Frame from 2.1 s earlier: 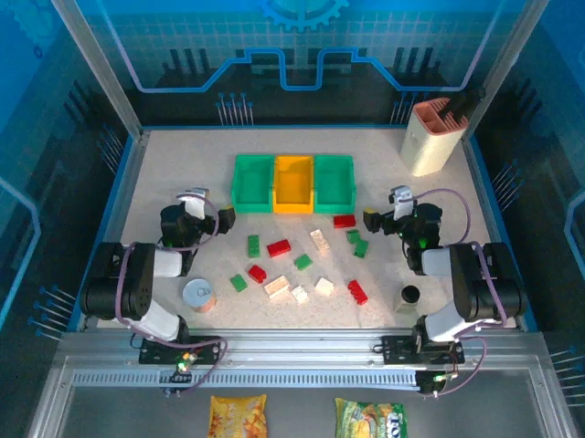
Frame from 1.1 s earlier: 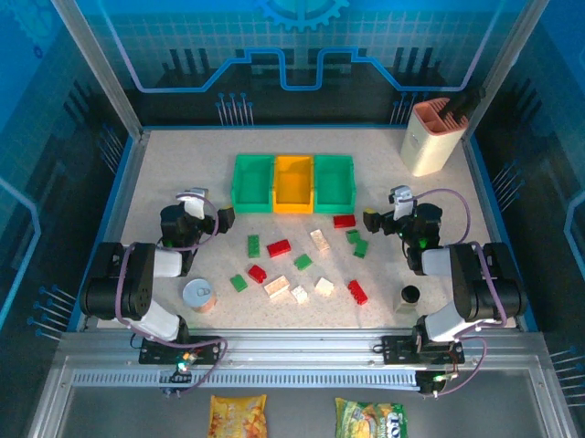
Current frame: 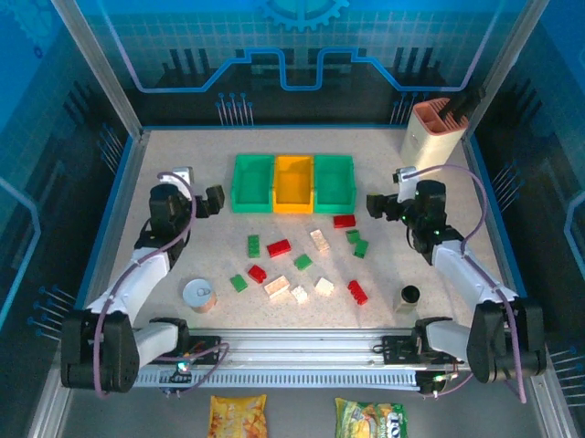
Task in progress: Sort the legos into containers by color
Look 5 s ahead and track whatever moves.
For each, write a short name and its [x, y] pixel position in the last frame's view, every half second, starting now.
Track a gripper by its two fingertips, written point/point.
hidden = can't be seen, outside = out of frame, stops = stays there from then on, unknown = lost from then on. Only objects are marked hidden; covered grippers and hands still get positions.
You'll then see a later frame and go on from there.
long red lego brick: [357, 292] [357, 292] [357, 292] [357, 292] [357, 292] [357, 292] [354, 275] [346, 233] [337, 190] [333, 179] [332, 183]
robot's left gripper: [185, 189]/[217, 187] [183, 182]/[216, 179] [192, 194]/[223, 194] [192, 193]/[223, 193] [191, 193]/[222, 193] stops
robot's right gripper: [372, 195]/[401, 189] [361, 214]/[386, 213] [337, 235]/[356, 232] [333, 240]/[347, 236] [347, 275]/[362, 271] [354, 300]/[365, 296] [354, 296]/[361, 294] [340, 238]/[346, 237] [331, 191]/[338, 191] [329, 187]/[335, 187] [325, 189]/[336, 189]

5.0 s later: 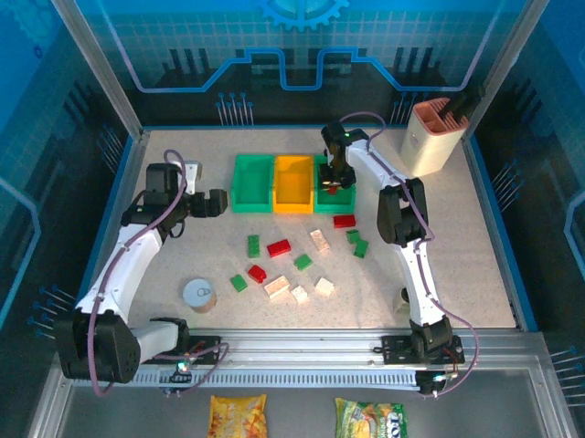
long green lego brick: [253, 246] [253, 246] [253, 246] [253, 246] [253, 246] [253, 246] [253, 246] [252, 246] [255, 238] [277, 200] [293, 176]
robot's left gripper: [191, 196]/[222, 197] [191, 199]/[222, 200] [204, 206]/[234, 206] [232, 228]/[257, 227] [245, 241]/[267, 241] [250, 239]/[271, 238] [244, 244]/[261, 242] [248, 246]/[258, 245] [250, 240]/[259, 239] [274, 197]/[283, 197] [292, 172]/[300, 171]
robot's right gripper: [326, 189]/[336, 189] [329, 178]/[340, 178] [336, 191]/[348, 190] [341, 203]/[353, 203] [344, 207]/[357, 207] [346, 209]/[359, 209] [348, 209]/[360, 209] [350, 210]/[362, 209] [353, 208]/[365, 208] [359, 208]/[371, 207] [364, 215]/[377, 215]

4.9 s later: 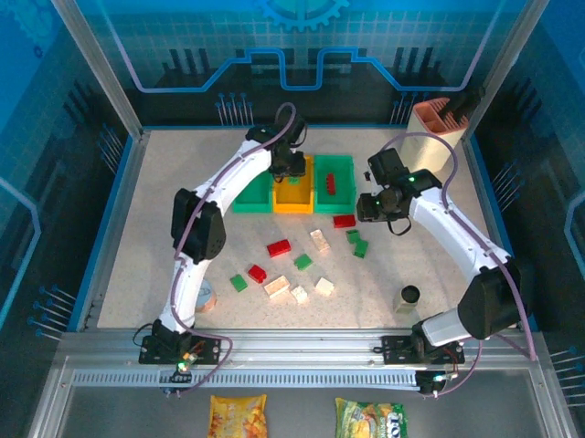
long green lego brick: [292, 174] [294, 182] [295, 189] stops
robot's left gripper: [289, 174]/[298, 173] [289, 185]/[297, 185] [287, 186]/[299, 186] [289, 179]/[302, 179] [274, 206]/[288, 207] [258, 244]/[274, 246] [246, 272]/[267, 272] [233, 283]/[252, 281] [231, 286]/[249, 283] [236, 284]/[251, 280] [237, 283]/[251, 280]
robot's right gripper: [363, 214]/[376, 214] [365, 217]/[378, 217] [365, 219]/[378, 218] [365, 219]/[377, 218] [364, 228]/[377, 228] [363, 229]/[376, 229] [364, 232]/[376, 232] [363, 234]/[376, 233] [362, 235]/[375, 234] [360, 236]/[373, 236] [358, 238]/[371, 237]

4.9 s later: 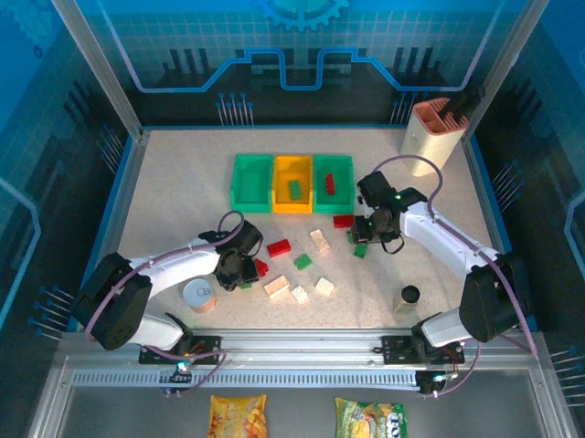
robot's left gripper: [238, 283]/[250, 279] [238, 283]/[251, 280] [240, 281]/[251, 278] [234, 271]/[245, 269] [248, 222]/[259, 220] [282, 182]/[292, 181] [295, 177]/[305, 177] [293, 170]/[306, 169] [291, 176]/[304, 175] [294, 202]/[308, 202] [301, 223]/[323, 222]
robot's right gripper: [358, 238]/[371, 237] [358, 238]/[371, 237] [360, 238]/[373, 237] [361, 236]/[374, 235] [361, 235]/[375, 234] [365, 238]/[379, 237] [367, 236]/[381, 236] [369, 238]/[382, 237] [369, 237]/[382, 237] [366, 239]/[380, 239] [371, 240]/[384, 240]

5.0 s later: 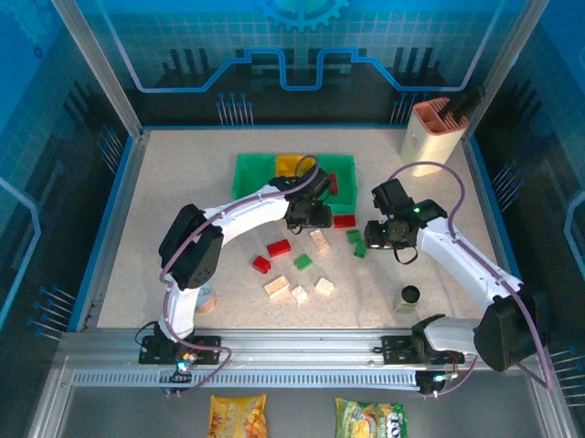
long white lego brick: [320, 241] [320, 241] [320, 241] [321, 242] [318, 237] [307, 221] [296, 206] [284, 197] [270, 192] [257, 187] [257, 188]
robot's left gripper: [301, 223]/[323, 223] [306, 235]/[326, 234] [313, 236]/[332, 236] [318, 241]/[334, 243] [318, 241]/[330, 243] [318, 239]/[329, 242] [304, 213]/[316, 215] [255, 183]/[267, 183] [248, 187]/[259, 186] [253, 188]/[264, 186] [255, 187]/[266, 184]
robot's right gripper: [371, 240]/[385, 240] [378, 242]/[392, 242] [380, 241]/[393, 242] [381, 242]/[395, 242] [382, 242]/[395, 243] [382, 243]/[396, 244] [381, 240]/[395, 240] stops

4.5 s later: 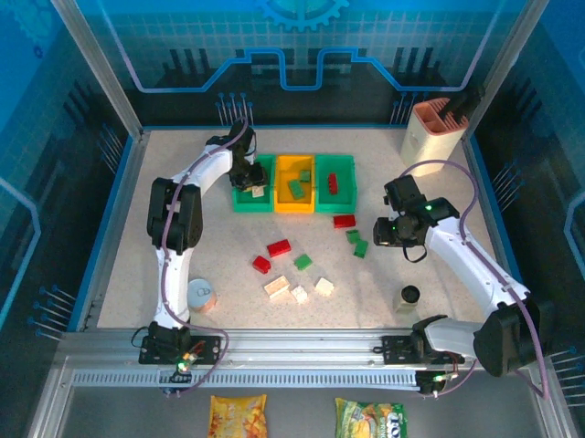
long red lego brick: [333, 183] [328, 180] [324, 176] [320, 173] [318, 174] [318, 174] [318, 174] [318, 174] [318, 174] [318, 174] hidden
long green lego brick: [296, 190] [293, 188] [289, 185] [285, 184] stops
small green lego brick: [305, 176] [301, 174] [296, 172] [292, 170] stops
long red lego brick: [344, 221] [344, 221] [344, 221] [344, 221] [344, 221] [344, 221] [344, 221] [343, 221] [337, 209] [327, 190] [321, 185]
green plastic bin: [254, 183] [251, 183] [247, 183] [243, 182] stops
yellow plastic bin: [294, 183] [291, 182] [288, 180] [284, 179] stops
green plastic bin: [335, 184] [332, 181] [328, 177] [324, 175] stops
robot's left gripper: [253, 188]/[263, 186] [255, 187]/[266, 184] [250, 190]/[262, 186] [236, 193]/[248, 192] [232, 190]/[245, 189] [229, 198]/[243, 197] [203, 201]/[221, 200] [199, 206]/[216, 205] [200, 206]/[218, 204] [197, 213]/[215, 211] [200, 221]/[218, 219]
robot's right gripper: [380, 238]/[394, 238] [380, 237]/[394, 238] [378, 238]/[392, 238] [376, 236]/[390, 236] [373, 236]/[387, 236] [352, 227]/[375, 226] [331, 219]/[358, 217] [332, 226]/[354, 224] [333, 223]/[351, 222] [321, 199]/[339, 197] [312, 188]/[329, 187]

